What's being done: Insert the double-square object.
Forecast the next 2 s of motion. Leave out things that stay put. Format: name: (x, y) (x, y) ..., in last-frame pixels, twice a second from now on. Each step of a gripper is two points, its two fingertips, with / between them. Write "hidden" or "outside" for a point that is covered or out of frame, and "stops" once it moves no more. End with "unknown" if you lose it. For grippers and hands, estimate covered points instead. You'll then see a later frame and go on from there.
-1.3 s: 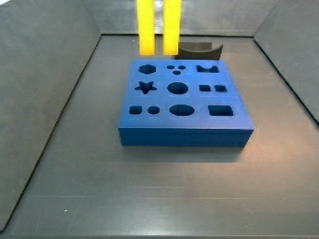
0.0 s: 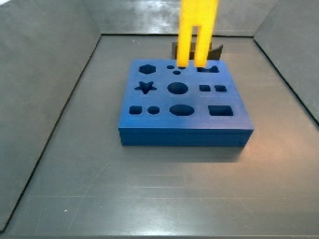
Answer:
yellow two-pronged double-square peg: (198, 19) (213, 28) (228, 38) (234, 47) (226, 48)
robot gripper: outside outside (213, 21)/(251, 23) (220, 31)/(258, 33) (212, 33)/(249, 34)

